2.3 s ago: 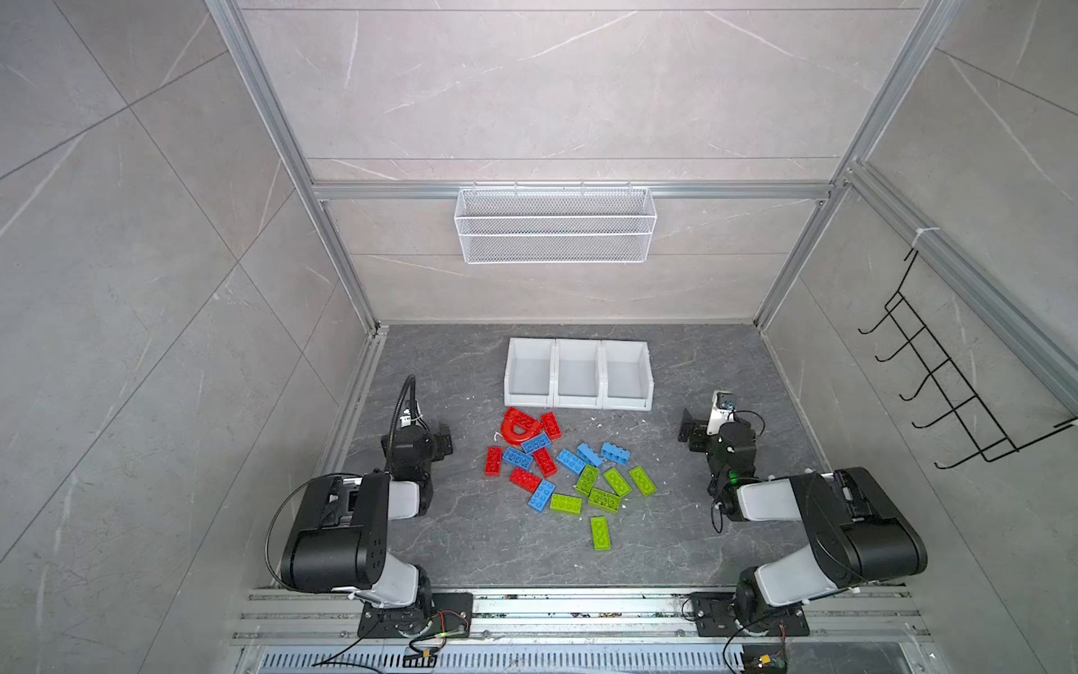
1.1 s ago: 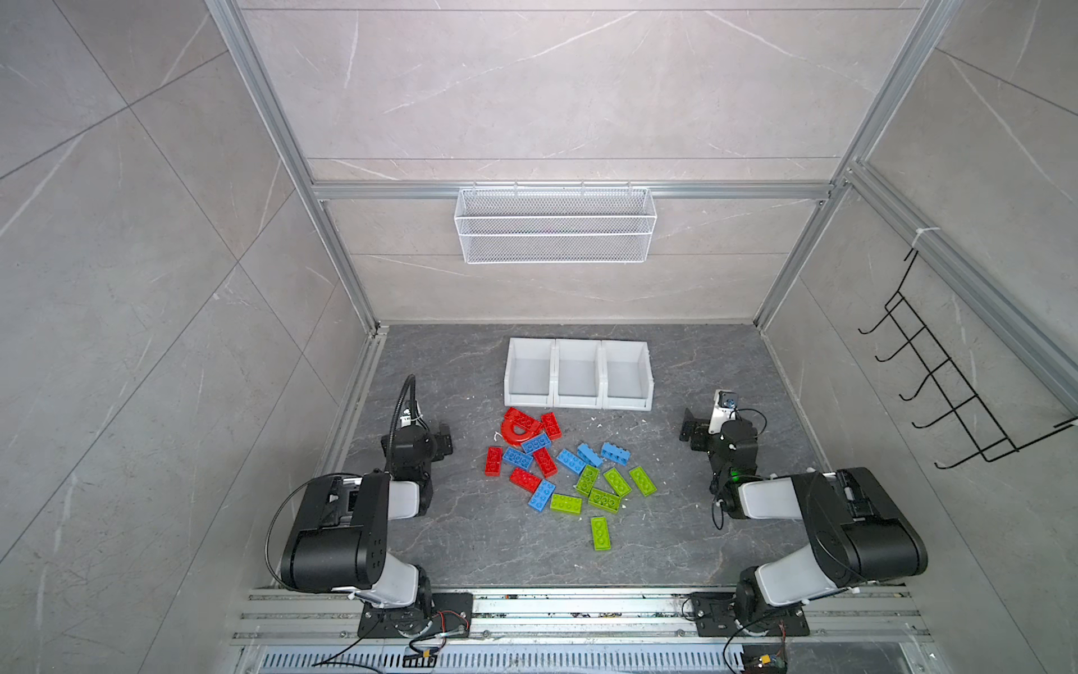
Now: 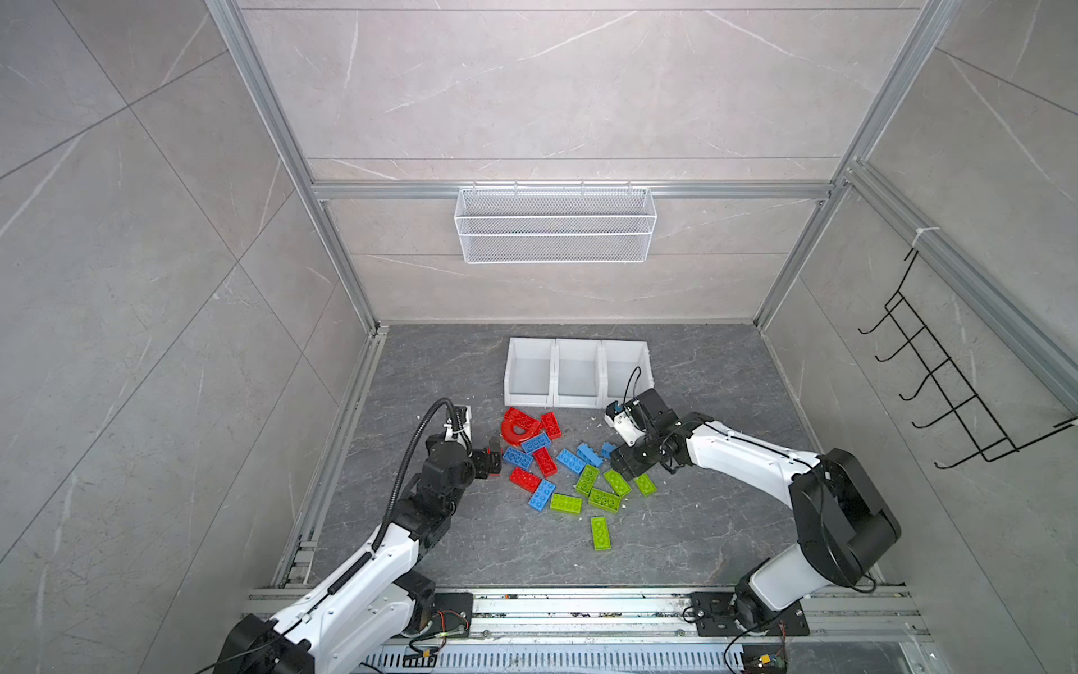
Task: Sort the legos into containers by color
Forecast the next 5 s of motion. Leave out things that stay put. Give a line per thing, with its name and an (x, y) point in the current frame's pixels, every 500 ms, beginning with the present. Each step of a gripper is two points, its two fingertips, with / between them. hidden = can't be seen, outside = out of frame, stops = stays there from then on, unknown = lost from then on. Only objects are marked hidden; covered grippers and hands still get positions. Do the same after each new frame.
blue lego brick: (615, 452) (615, 451) (615, 447) (623, 389) (628, 369) (625, 381) hidden (618, 382) (618, 382) hidden hidden
right gripper: (610, 463)/(625, 445) (611, 461)/(622, 445) (611, 455)/(620, 442) (620, 398)/(630, 386) (624, 378)/(635, 366) (620, 379)/(638, 366) (603, 422)/(619, 408) (588, 451)/(603, 438) (584, 457)/(596, 444) (587, 449)/(597, 437) (598, 427)/(608, 416)

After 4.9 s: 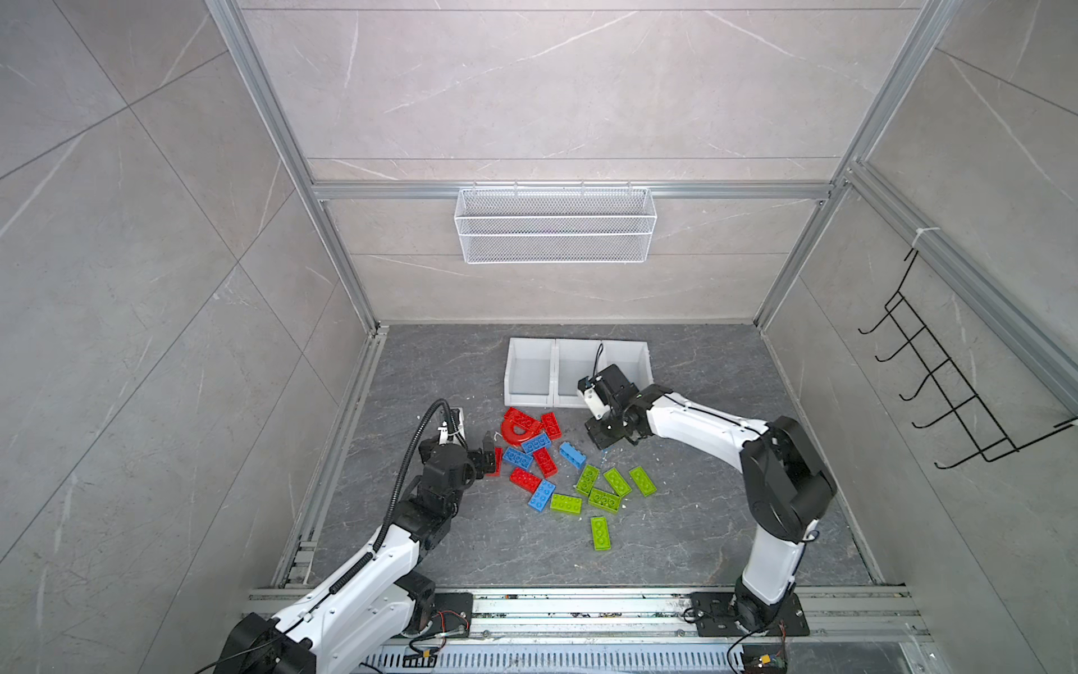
green lego brick: (642, 480) (642, 480) (642, 480) (642, 480) (642, 480) (642, 480) (641, 479) (634, 466) (610, 421) (585, 388) (578, 380)
right gripper: (591, 440)/(601, 428) (627, 377)/(637, 367) (628, 372)/(638, 362) (625, 385)/(645, 377) (638, 461)/(657, 453) (634, 481)/(654, 472) (634, 480)/(649, 473) (628, 464)/(642, 457) (606, 419)/(619, 413) (582, 388)/(594, 381) (574, 374)/(589, 368)

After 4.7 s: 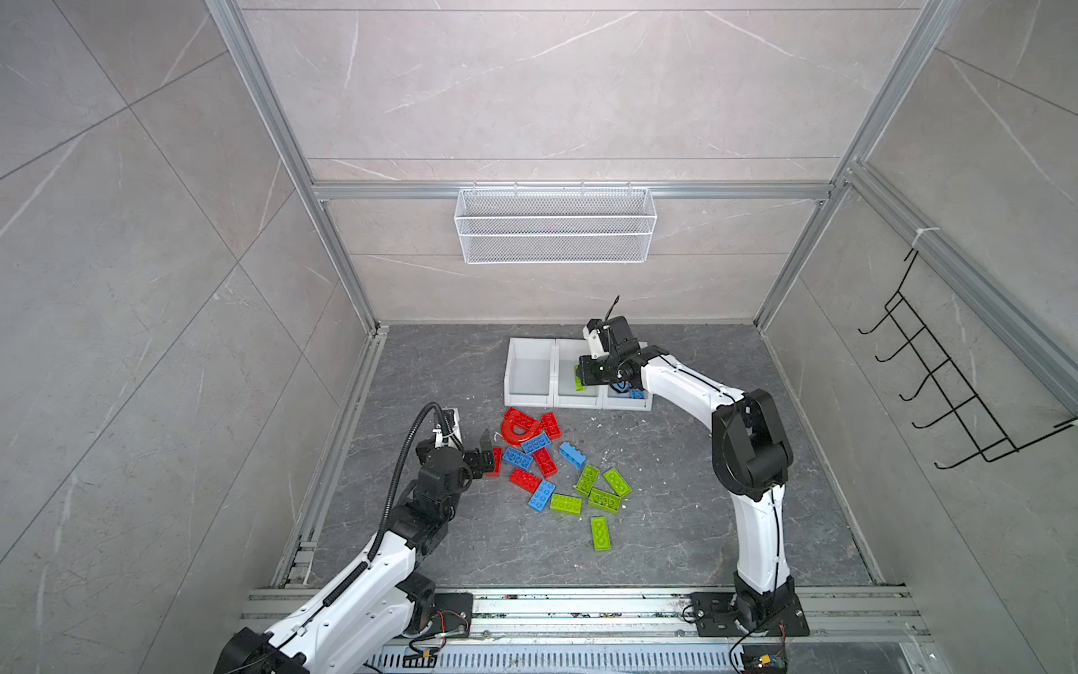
green lego brick: (617, 482) (617, 482) (617, 482) (617, 482) (617, 482) (626, 479) (633, 474) (633, 473) (607, 436) (582, 393) (569, 386)
right gripper: (578, 377)/(590, 371) (571, 371)/(588, 365) (593, 397)/(608, 388) (615, 460)/(632, 450) (613, 484)/(631, 474) (617, 481)/(634, 473) (623, 469)/(641, 463) (623, 471)/(639, 466) (598, 434)/(612, 429) (576, 394)/(590, 389) (565, 380)/(585, 374)

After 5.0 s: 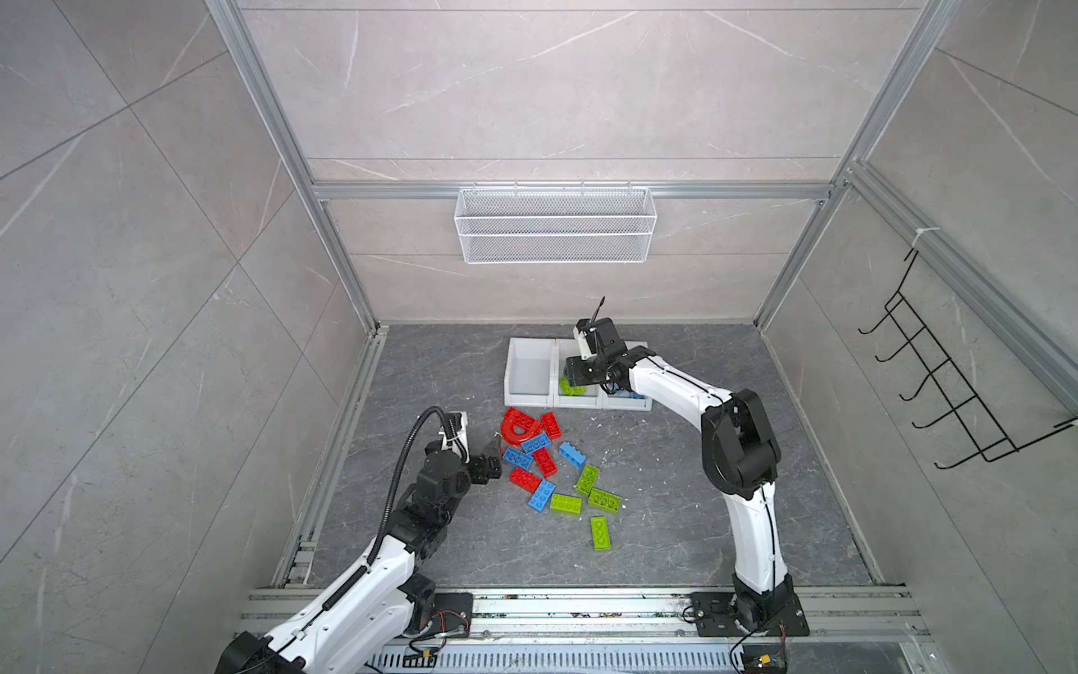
green lego brick: (605, 500) (605, 500) (605, 500) (603, 504) (606, 502) (608, 461) (587, 387) (582, 367) (580, 372) stops
right gripper: (564, 376)/(584, 371) (583, 435)/(600, 425) (590, 500)/(608, 485) (591, 509)/(606, 497) (598, 507)/(610, 495) (599, 464)/(611, 454) (583, 387)/(595, 379) (577, 375)/(591, 370) (579, 423)/(596, 417) (581, 476)/(601, 469) (584, 532)/(605, 529)

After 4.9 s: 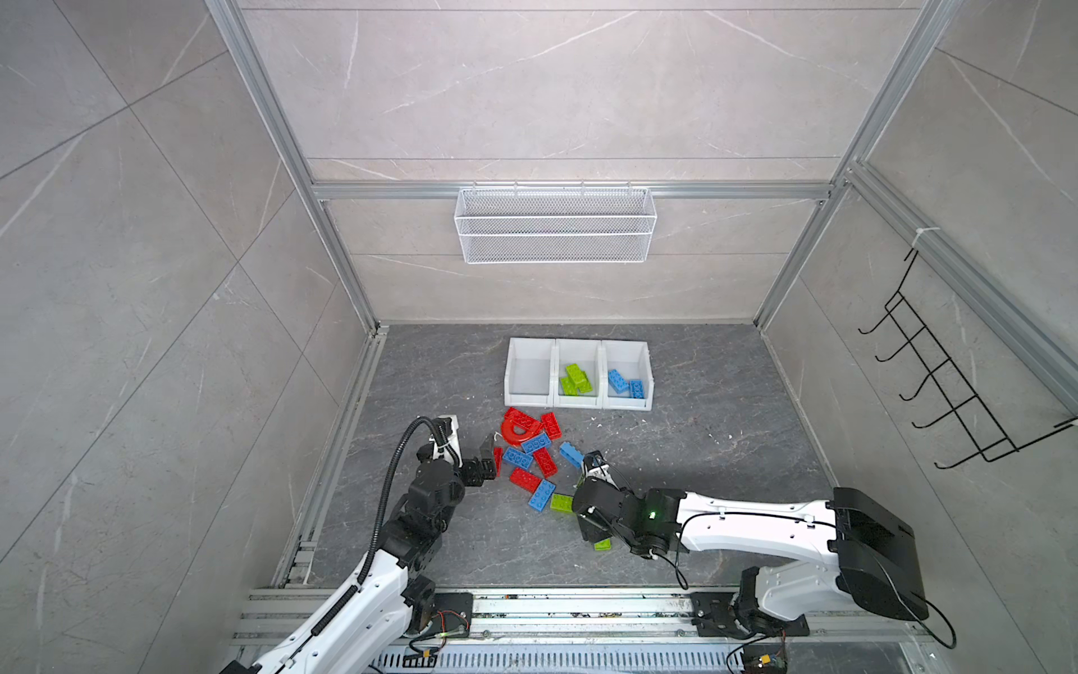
green lego brick: (600, 532) hidden hidden hidden hidden (579, 371) stops
right gripper: (583, 531)/(605, 527) (587, 538)/(608, 534) (591, 539)/(607, 536) (591, 493)/(605, 489) (582, 420)/(594, 414) (578, 385)/(590, 378) (587, 412)/(599, 404) (596, 439)/(609, 431) (595, 462)/(610, 454) (581, 476)/(600, 472) (576, 479)/(596, 479)

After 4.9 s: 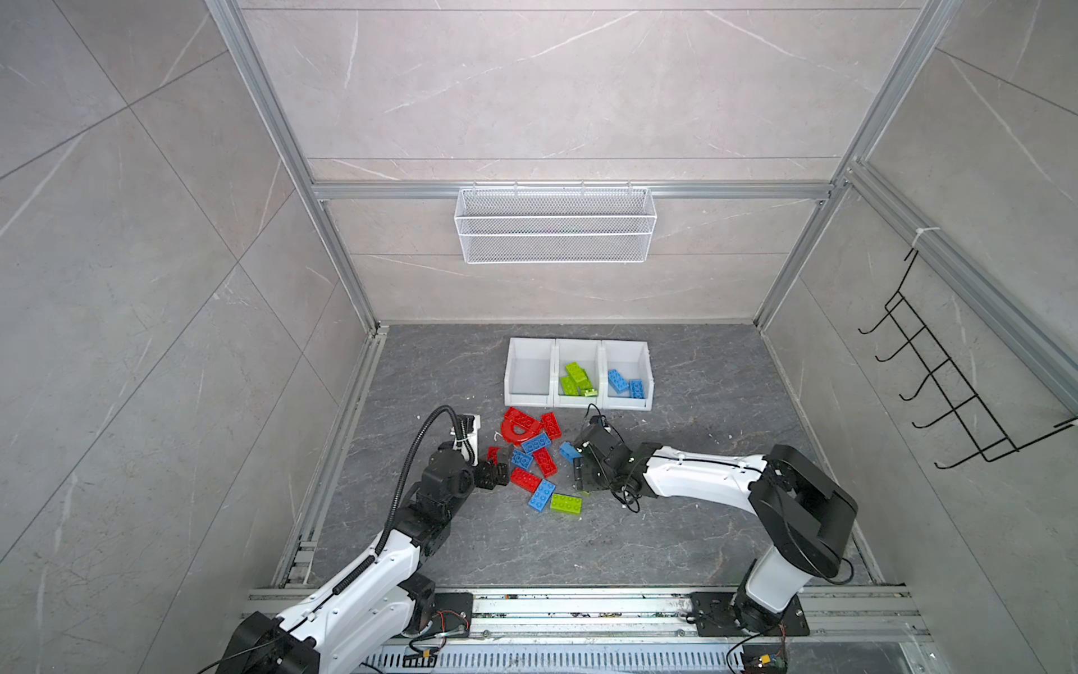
green lego brick: (586, 479) (586, 479) (586, 479) (586, 469) (585, 454) (584, 438) (567, 386) (565, 370) (567, 366) (574, 365) (583, 372)
right gripper: (576, 479)/(596, 479) (577, 479)/(596, 479) (577, 480)/(595, 480) (577, 471)/(594, 471) (577, 454)/(593, 456) (576, 438)/(591, 441) (560, 384)/(574, 389) (558, 369)/(572, 374) (559, 365)/(574, 369) (566, 369)/(581, 373) (574, 401)/(591, 409)

